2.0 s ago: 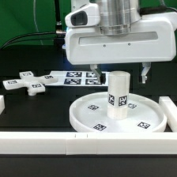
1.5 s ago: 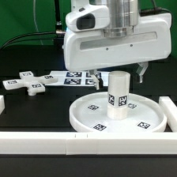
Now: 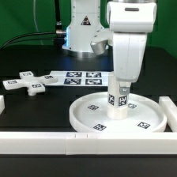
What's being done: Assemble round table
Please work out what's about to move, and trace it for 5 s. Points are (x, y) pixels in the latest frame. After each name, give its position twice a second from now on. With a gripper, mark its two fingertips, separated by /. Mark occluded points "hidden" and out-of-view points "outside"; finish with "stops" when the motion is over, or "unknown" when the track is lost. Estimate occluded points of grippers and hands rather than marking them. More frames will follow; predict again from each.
gripper: (125, 92)/(125, 79) (126, 93)/(118, 80) (132, 93)/(116, 80) (131, 94)/(111, 81) (126, 91)/(114, 83) (123, 91)/(118, 83) (118, 90)/(123, 83) (114, 88)/(128, 83) (111, 87)/(130, 85) (110, 85)/(130, 86) (112, 84)/(129, 88)

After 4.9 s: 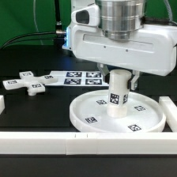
gripper: (111, 84)/(129, 88) (113, 83)/(128, 89) (116, 84)/(124, 91) (116, 81)/(132, 91) (118, 79)/(141, 88) (115, 71)/(144, 76) (114, 71)/(144, 74) (99, 76)/(130, 73) (84, 76)/(112, 68) (62, 70)/(90, 62) (57, 69)/(80, 62)

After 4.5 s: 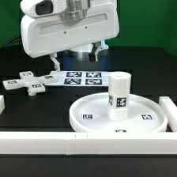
gripper: (62, 70)/(90, 62) (57, 69)/(80, 62) (51, 69)/(74, 62) (37, 67)/(58, 60) (35, 68)/(54, 61) (23, 72)/(42, 65) (22, 78)/(37, 71) (24, 79)/(37, 71) (25, 81)/(37, 72) (25, 84)/(37, 75) (25, 86)/(37, 76)

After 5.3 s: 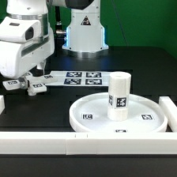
white cross-shaped table base: (31, 82) (32, 82) (45, 73) (66, 58) (82, 54) (98, 50) (113, 48) (119, 53) (121, 59) (121, 62) (119, 67)
gripper: (25, 87)/(37, 77) (27, 86)/(35, 79) (29, 84)/(37, 77) (57, 63)/(68, 57) (77, 50)/(90, 45) (100, 46)/(112, 40) (105, 49)/(116, 43) (115, 54)/(125, 48) (115, 60)/(125, 54) (115, 64)/(126, 57) (114, 68)/(124, 61)

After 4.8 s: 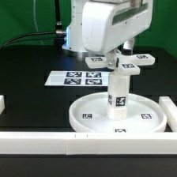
white cross-shaped table base: (120, 64) (118, 70) (117, 71) (117, 71) (118, 70) (121, 70) (120, 70) stops
gripper: (114, 66)/(125, 59) (112, 72)/(123, 64) (112, 74)/(122, 66) (112, 74)/(122, 66) (108, 73)/(125, 67) (109, 71)/(132, 70) (110, 70)/(132, 72) (113, 70)/(129, 74) (118, 69)/(123, 75) (122, 69)/(120, 76) (124, 55)/(124, 62)

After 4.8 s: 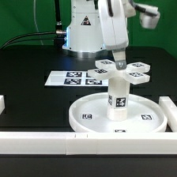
gripper: (122, 63)/(122, 71) (123, 56)/(126, 63) (117, 58)/(143, 61) (112, 60)/(145, 60) (112, 61)/(146, 57) (112, 65)/(138, 58) (116, 64)/(131, 57) (120, 67)/(124, 59) (118, 73)/(122, 64) (116, 77)/(121, 67) (116, 75)/(120, 68)

